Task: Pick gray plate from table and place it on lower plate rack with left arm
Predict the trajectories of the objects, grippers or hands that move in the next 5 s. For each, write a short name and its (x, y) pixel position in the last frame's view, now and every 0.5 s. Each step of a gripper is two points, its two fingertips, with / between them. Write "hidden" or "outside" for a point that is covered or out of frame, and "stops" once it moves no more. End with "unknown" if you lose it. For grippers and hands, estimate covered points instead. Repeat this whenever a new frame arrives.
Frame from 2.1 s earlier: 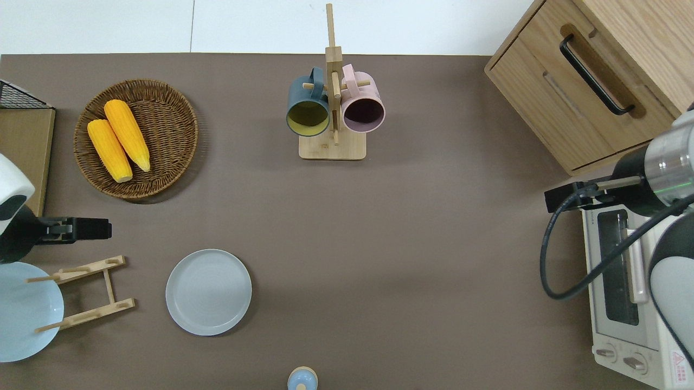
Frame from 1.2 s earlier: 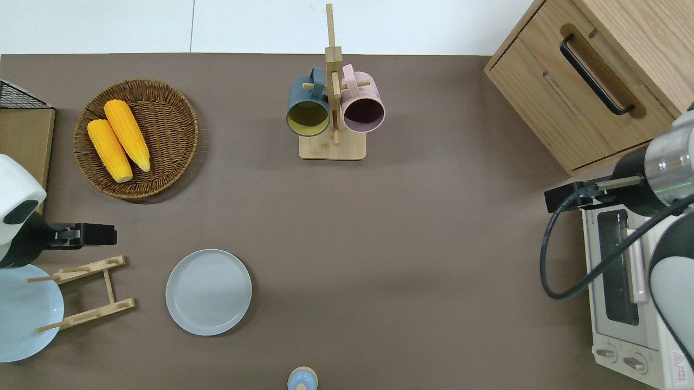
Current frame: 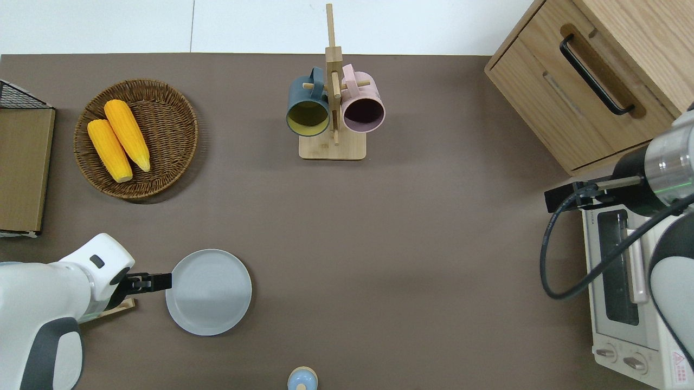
gray plate: (208, 291) (208, 291) (208, 291) (208, 291) (211, 291) (216, 287) (216, 285) (212, 288) (207, 291) (199, 295) (171, 300)
robot's left gripper: (166, 281)/(122, 284) (179, 287)/(137, 289) (193, 285)/(153, 286) (199, 284)/(161, 285) (188, 282)/(173, 282) (184, 282)/(179, 282) (182, 284)/(178, 284) (170, 291)/(170, 291) (162, 295)/(161, 295) (147, 301)/(146, 301) (101, 309)/(100, 309)

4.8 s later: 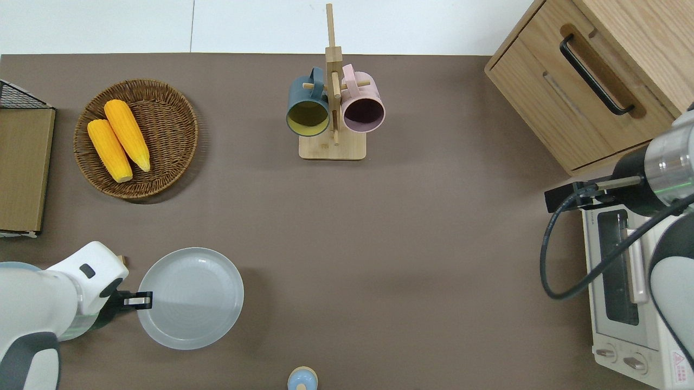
gray plate: (191, 298) (140, 304) (90, 308) (52, 309) (31, 311) hidden hidden (46, 297) (61, 292) (70, 288) (75, 285)
robot's left gripper: (121, 305)/(120, 305) (73, 313)/(72, 313) (27, 313)/(26, 313) outside outside outside outside outside (20, 312)/(20, 312) (27, 308)/(26, 308) (38, 303)/(37, 303)

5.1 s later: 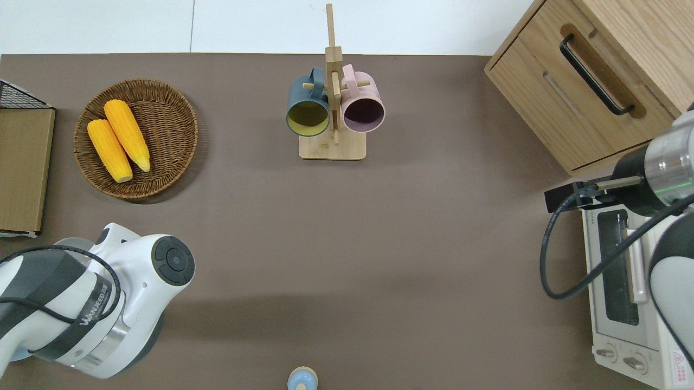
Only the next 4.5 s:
robot's left gripper: (38, 303)/(38, 303) (53, 297)/(26, 307) (70, 290)/(14, 311) (88, 277)/(31, 295) (129, 246)/(66, 263) (163, 234)/(99, 242) (155, 230)/(90, 235) (132, 228)/(68, 234) (134, 225)/(70, 236) (136, 223)/(72, 231)

